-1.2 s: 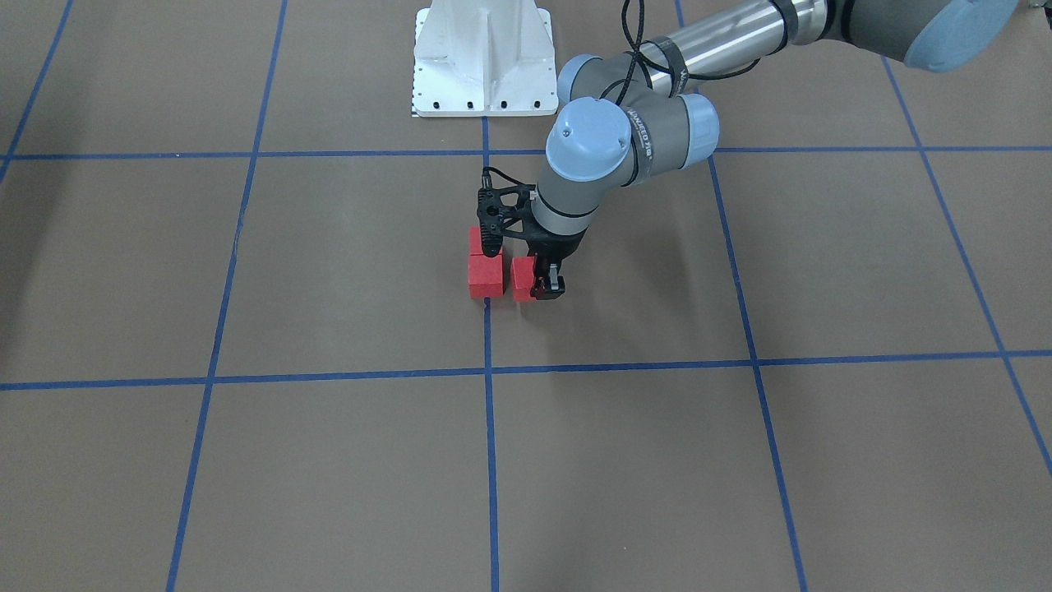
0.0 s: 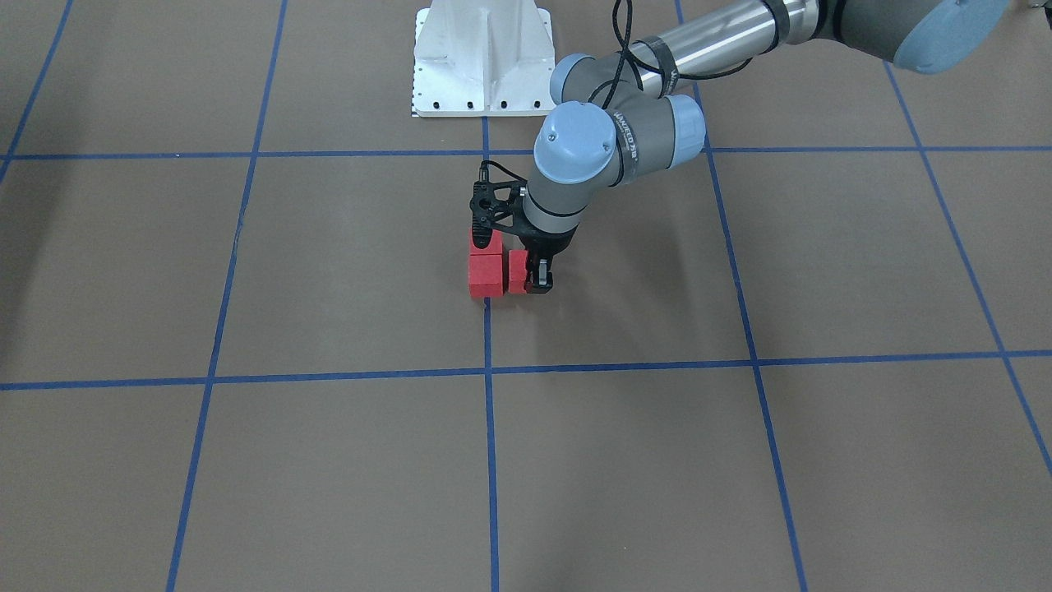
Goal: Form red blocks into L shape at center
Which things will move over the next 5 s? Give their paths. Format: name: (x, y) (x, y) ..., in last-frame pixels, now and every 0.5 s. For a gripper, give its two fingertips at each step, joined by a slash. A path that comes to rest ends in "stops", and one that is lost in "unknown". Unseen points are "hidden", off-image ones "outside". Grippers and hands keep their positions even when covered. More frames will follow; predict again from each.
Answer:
robot's left gripper: (530, 290)/(529, 260) (528, 288)/(528, 259) (525, 285)/(524, 256) (525, 285)/(523, 255) (522, 283)/(520, 254) (521, 284)/(520, 255) (523, 288)/(520, 249) (521, 288)/(515, 237) (541, 303)/(528, 249) (705, 356)/(665, 305) (958, 325)/(896, 299)

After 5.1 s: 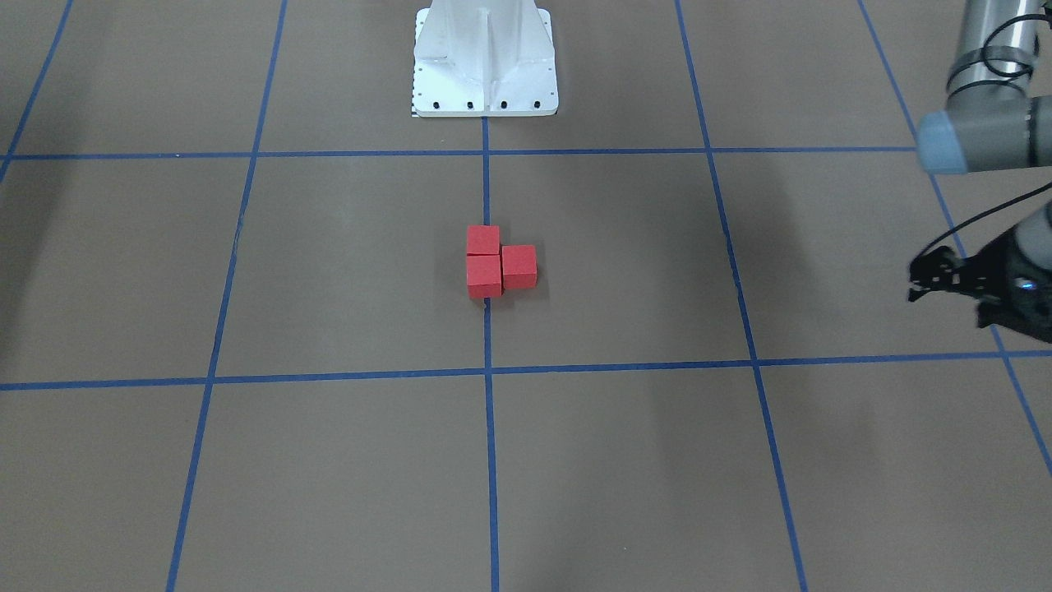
robot's left gripper: (1010, 310)/(945, 290) outside outside stops

